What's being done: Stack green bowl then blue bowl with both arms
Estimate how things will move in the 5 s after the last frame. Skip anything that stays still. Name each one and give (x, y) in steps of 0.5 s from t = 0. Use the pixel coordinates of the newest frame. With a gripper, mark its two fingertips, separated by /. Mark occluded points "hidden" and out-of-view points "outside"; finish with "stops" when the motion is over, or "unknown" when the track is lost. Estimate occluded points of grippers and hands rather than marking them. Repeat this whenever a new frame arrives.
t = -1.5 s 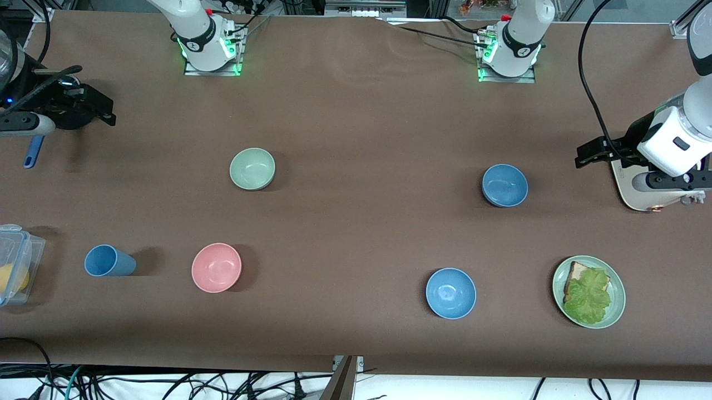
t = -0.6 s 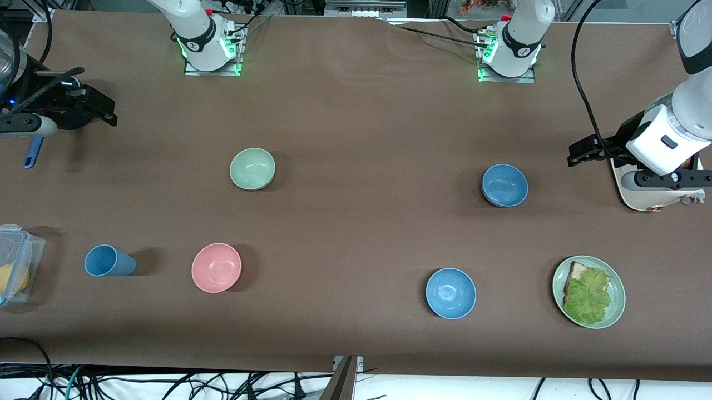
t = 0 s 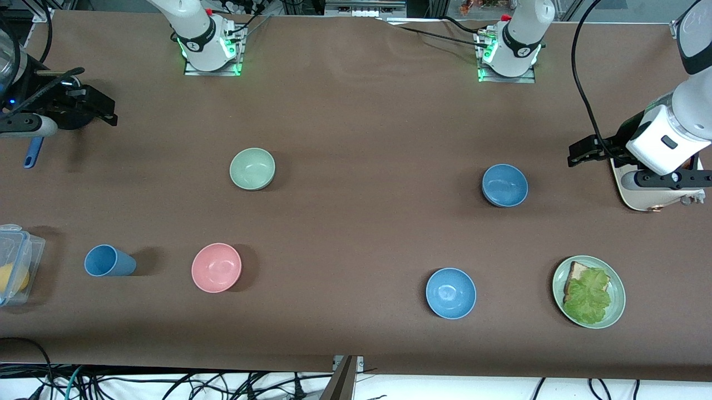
green bowl: (253, 169) (253, 169) (253, 169) (253, 169) (253, 169) (253, 169) (253, 169) (253, 169) (255, 169) (289, 176) (345, 188)
robot's right gripper: (68, 123)/(114, 122) (69, 123)/(115, 122) (69, 123)/(115, 122) (76, 123)/(120, 121) (102, 146)/(143, 143) (150, 164)/(185, 158) (199, 168)/(229, 162) (215, 173)/(241, 168) (233, 173)/(244, 171) (250, 177)/(251, 177) (323, 189)/(324, 189)

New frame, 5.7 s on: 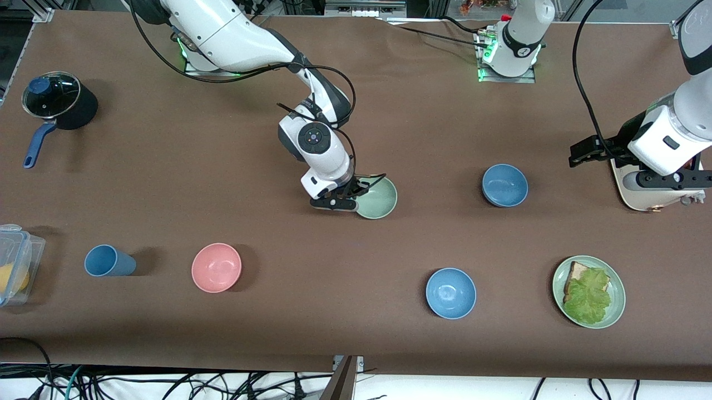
blue bowl: (505, 186) (505, 186) (505, 186) (505, 186) (505, 186) (505, 186) (505, 186) (505, 187) (507, 194) (478, 198) (427, 200)
robot's left gripper: (571, 162)/(614, 163) (572, 163)/(614, 163) (567, 172)/(608, 172) (545, 201)/(582, 201) (527, 215)/(560, 218) (518, 201)/(547, 206) (514, 189)/(539, 196) (517, 190)/(530, 193) (524, 195)/(525, 195) (507, 211)/(509, 211) (443, 204)/(444, 204)
robot's right gripper: (352, 196)/(354, 196) (340, 201)/(357, 203) (248, 215)/(282, 221) (151, 182)/(188, 187) (111, 142)/(151, 147) (100, 139)/(140, 143) (87, 140)/(128, 143) (89, 146)/(130, 150) (79, 147)/(123, 151) (72, 150)/(118, 149) (70, 150)/(116, 149)

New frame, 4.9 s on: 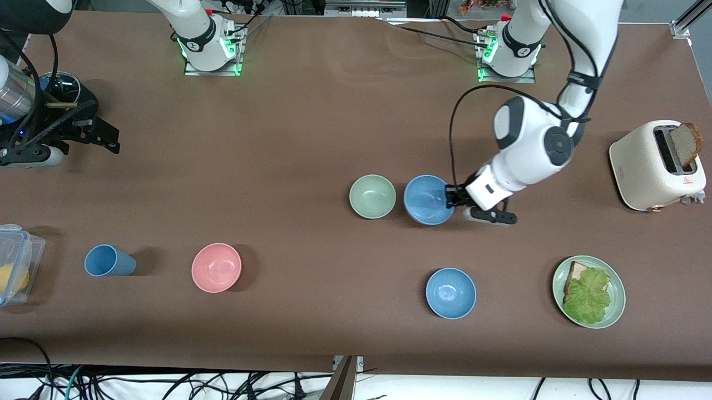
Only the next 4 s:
blue bowl: (429, 200) (404, 197) (379, 195) stops
robot's left gripper: (448, 205)/(449, 205) (410, 197)/(412, 198) (399, 194)/(400, 194) (396, 196)/(398, 196) (384, 200)/(406, 199) (413, 203)/(447, 198) (509, 199)/(548, 197) (563, 185)/(604, 186) (576, 181)/(617, 181)

